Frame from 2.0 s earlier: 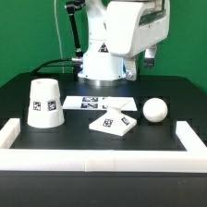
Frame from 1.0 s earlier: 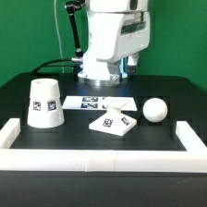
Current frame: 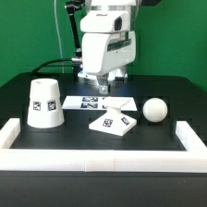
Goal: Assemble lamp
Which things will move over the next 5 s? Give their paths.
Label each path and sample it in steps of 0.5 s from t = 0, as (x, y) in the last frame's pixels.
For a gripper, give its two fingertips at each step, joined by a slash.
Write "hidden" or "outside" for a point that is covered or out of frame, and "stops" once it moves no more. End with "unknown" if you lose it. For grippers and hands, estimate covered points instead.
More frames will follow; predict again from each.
white lamp base: (114, 119) (114, 119) (114, 119) (114, 119) (114, 119) (115, 119) (119, 122) (127, 125) (135, 128) (147, 133) (161, 137)
gripper: (106, 92)/(118, 85) (108, 98)/(119, 92) (108, 104)/(119, 96) (107, 109)/(118, 101) (106, 108)/(115, 102) (106, 108)/(115, 102) (111, 111)/(123, 106) (111, 114)/(128, 109) (119, 115)/(144, 112) (143, 121)/(170, 118) (145, 123)/(172, 120)

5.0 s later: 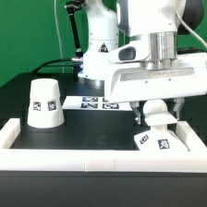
white lamp base: (161, 137) (162, 139) (167, 142) (166, 143) stops
gripper: (145, 123)/(172, 120) (146, 125)/(173, 122) (152, 128)/(180, 125) (148, 127)/(183, 123) (142, 100)/(176, 96) (139, 96)/(170, 94) (134, 95)/(166, 93) (138, 93)/(168, 92) (138, 92)/(168, 92) (140, 91)/(169, 93) (140, 96)/(169, 98)

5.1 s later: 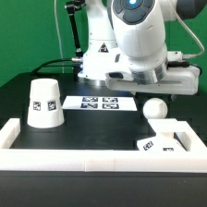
white lamp bulb: (155, 110) (155, 110) (155, 110) (155, 108) (152, 97) (151, 89) (148, 85) (142, 81) (143, 83) (154, 79) (164, 74)
gripper: (140, 97)/(169, 99) (141, 103)/(170, 104) (142, 110)/(170, 112) (145, 112)/(168, 114) (142, 105)/(165, 105) (140, 86)/(165, 84) (134, 92)/(160, 89) (128, 87)/(156, 83) (131, 82)/(160, 80) (131, 83)/(160, 82) (153, 72)/(185, 69)

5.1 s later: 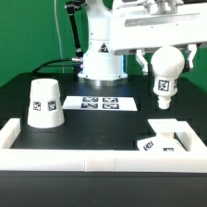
white lamp base: (165, 143) (165, 143) (165, 143) (165, 143) (165, 143) (162, 142) (160, 141) stops
white lamp bulb: (167, 73) (167, 77) (169, 82) (169, 88) (170, 94) (166, 97) (164, 99) (162, 99) stops
gripper: (152, 73)/(183, 71) (155, 76)/(187, 73) (154, 79)/(186, 77) (155, 86)/(187, 83) (157, 91)/(188, 89) (155, 97)/(185, 95) (149, 96)/(180, 95) (145, 98)/(182, 96) (144, 84)/(181, 82) (140, 88)/(177, 85) (146, 93)/(182, 87)

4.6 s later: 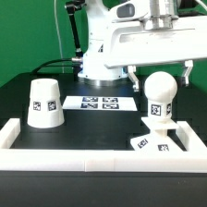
white lamp base: (158, 141) (158, 141) (158, 141) (158, 141) (158, 141) (160, 140) (162, 140) (164, 139) stops
white lamp bulb: (160, 99) (162, 99) (163, 99) (162, 99) (161, 100) (163, 100) (166, 100) (168, 99) (167, 99) stops
gripper: (143, 89)/(179, 86) (147, 94)/(183, 87) (147, 97)/(182, 91) (149, 97)/(179, 92) (148, 96)/(179, 93) (152, 95)/(180, 94) (160, 93)/(179, 96) (168, 91)/(181, 97) (165, 90)/(187, 96) (156, 90)/(188, 90) (151, 92)/(188, 87)

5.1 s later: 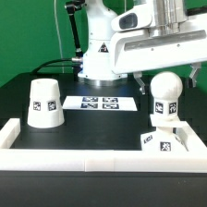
gripper: (150, 92)/(188, 87) (152, 94)/(184, 87) (155, 95)/(174, 87) (163, 97)/(169, 89) (167, 97)/(163, 90) (165, 97)/(163, 91) (157, 96)/(171, 91) (156, 95)/(181, 91) (153, 94)/(182, 92) (154, 92)/(185, 94) (157, 91)/(185, 94)

